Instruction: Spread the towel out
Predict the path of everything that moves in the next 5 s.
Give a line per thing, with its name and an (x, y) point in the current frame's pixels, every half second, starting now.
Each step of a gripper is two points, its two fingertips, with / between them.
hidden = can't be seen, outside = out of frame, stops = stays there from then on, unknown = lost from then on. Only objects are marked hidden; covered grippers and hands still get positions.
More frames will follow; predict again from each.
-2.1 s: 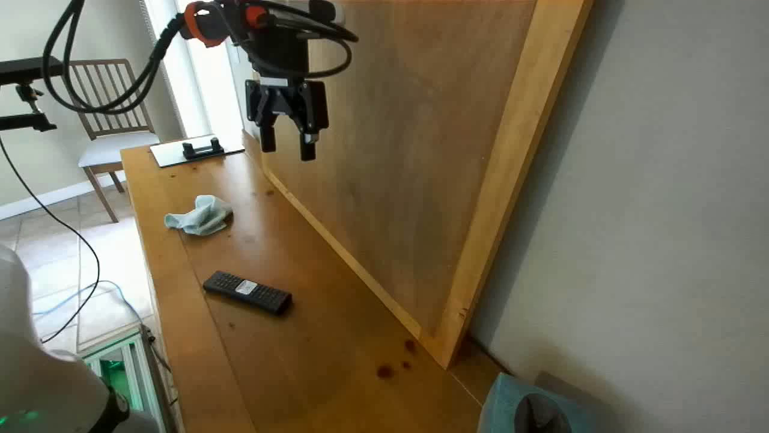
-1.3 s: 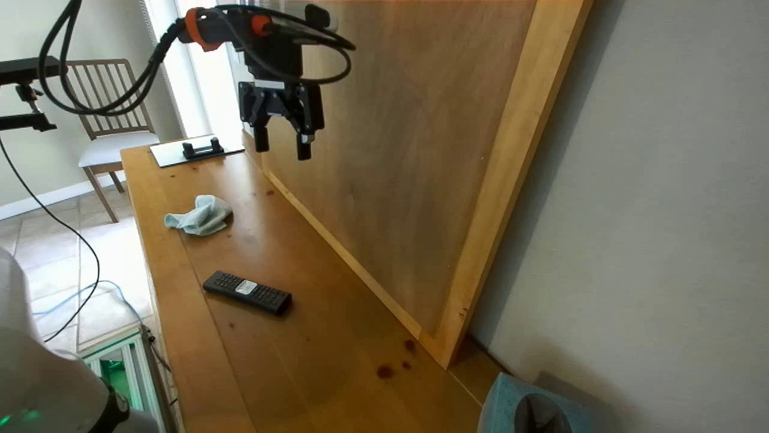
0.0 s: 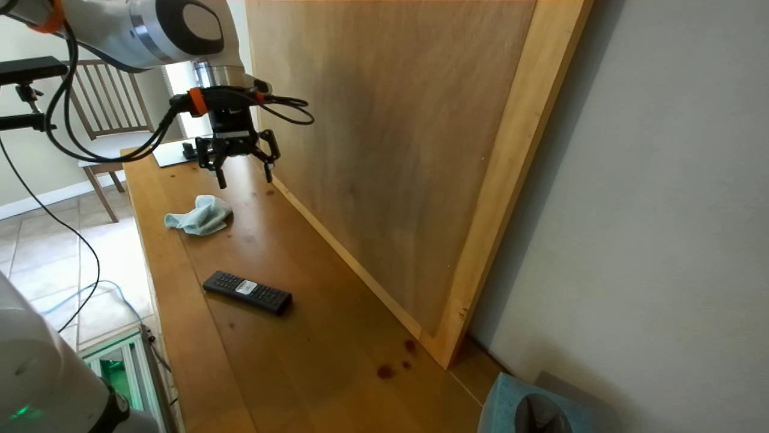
gripper: (270, 182)/(228, 188) (270, 191)/(231, 200) (263, 181)/(230, 194) (244, 189)/(210, 197) (236, 194)/(206, 203) (236, 194)/(207, 203) (245, 181)/(215, 194) (230, 188)/(198, 197) stops

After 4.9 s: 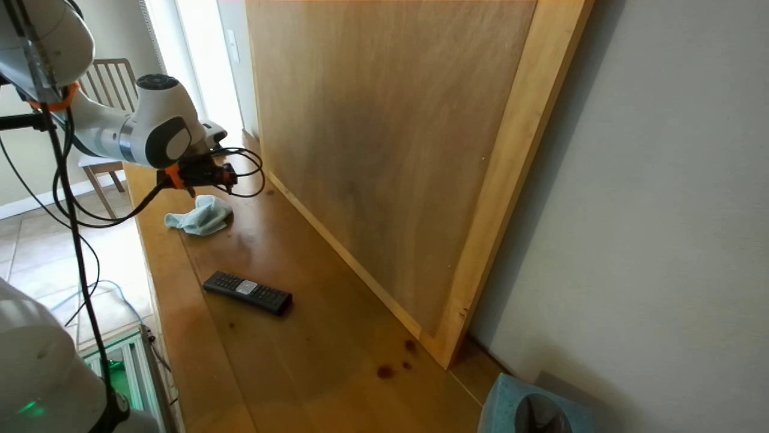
light blue towel: (201, 215) (201, 215) (200, 216) (200, 218) (216, 210) (215, 196) (231, 204) (248, 213) (254, 223) stops
gripper: (228, 192)/(195, 195) (226, 201)/(198, 203) (217, 206)/(207, 207) (210, 205)/(209, 205) (217, 188)/(216, 189) (216, 174)/(215, 175) (228, 173)/(227, 174) (253, 191)/(252, 192) (261, 203)/(259, 204) (257, 202)/(240, 210) (234, 195)/(211, 208)

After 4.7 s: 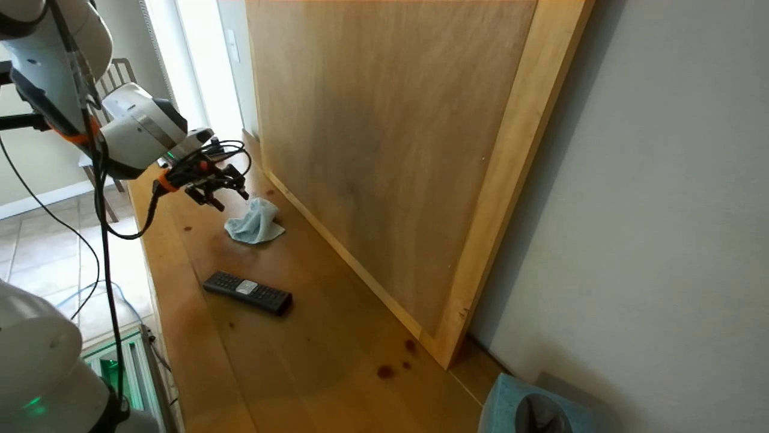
gripper: (246, 198)/(224, 208) (234, 197)/(212, 210) (251, 195)/(229, 210) (252, 198)/(231, 214) (253, 207)/(233, 221) (246, 205)/(229, 218) (249, 201)/(236, 213) (254, 205)/(245, 213) (256, 209)/(248, 217) (253, 213)/(253, 214) (241, 208)/(240, 208)

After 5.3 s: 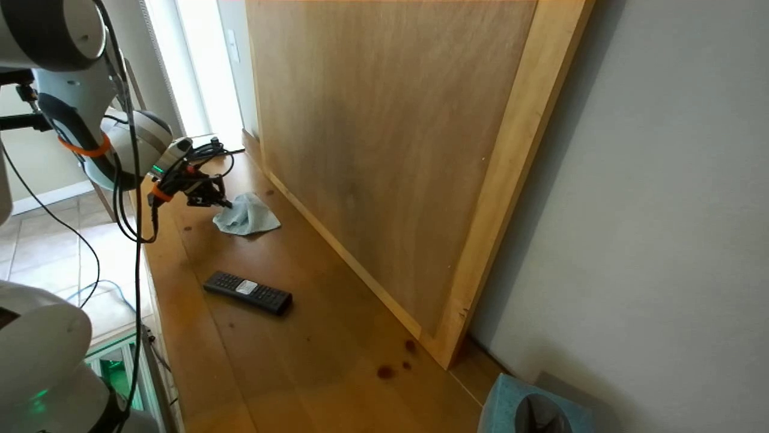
light blue towel: (246, 215) (240, 211) (237, 206) (230, 200) stops
gripper: (229, 206)/(228, 206) (223, 200)/(223, 200) (226, 175)/(226, 175) (215, 157)/(214, 158) (207, 159)/(207, 159) (205, 159)/(205, 160) (204, 165)/(204, 166) (208, 182)/(208, 182) (208, 184)/(205, 186) (198, 175)/(182, 185) (181, 172)/(158, 190)

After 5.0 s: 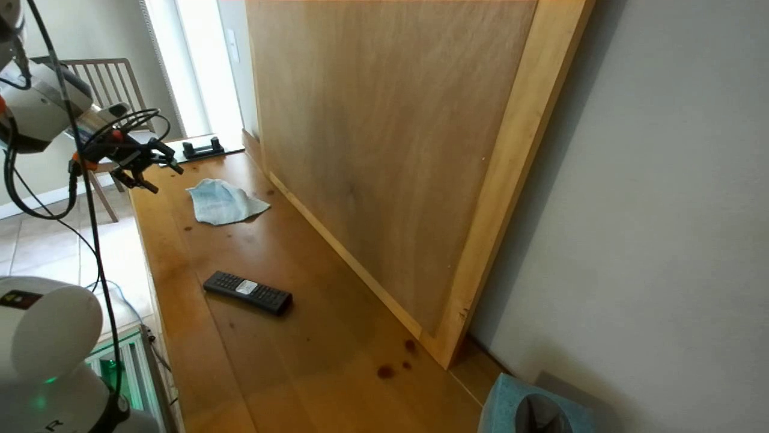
gripper: (181, 172)/(158, 190) (181, 176)/(158, 195) (181, 176)/(158, 195) (182, 173)/(158, 189) (193, 176)/(169, 186) (198, 193)/(187, 195) (204, 203)/(204, 203) (209, 202)/(208, 203) (208, 204)/(208, 204) (213, 215)/(213, 215) (211, 212)/(210, 212)

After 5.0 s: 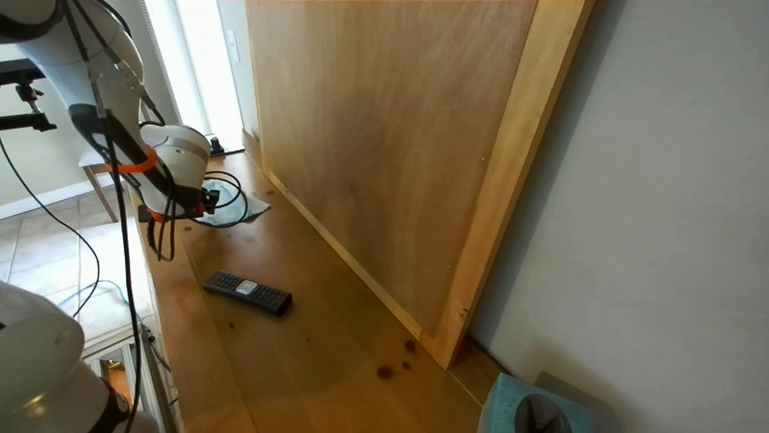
light blue towel: (225, 202) (225, 202) (223, 209) (220, 217) (214, 224) (209, 230) (209, 230) (209, 230) (210, 229) stops
gripper: (211, 212)/(210, 212) (211, 215)/(211, 215) (209, 220)/(209, 220) (198, 233)/(198, 233) (188, 245)/(186, 245) (201, 214)/(186, 216) (243, 183)/(226, 186) (246, 209)/(240, 207) (236, 217)/(236, 217) (236, 217)/(236, 217) (243, 212)/(243, 212)

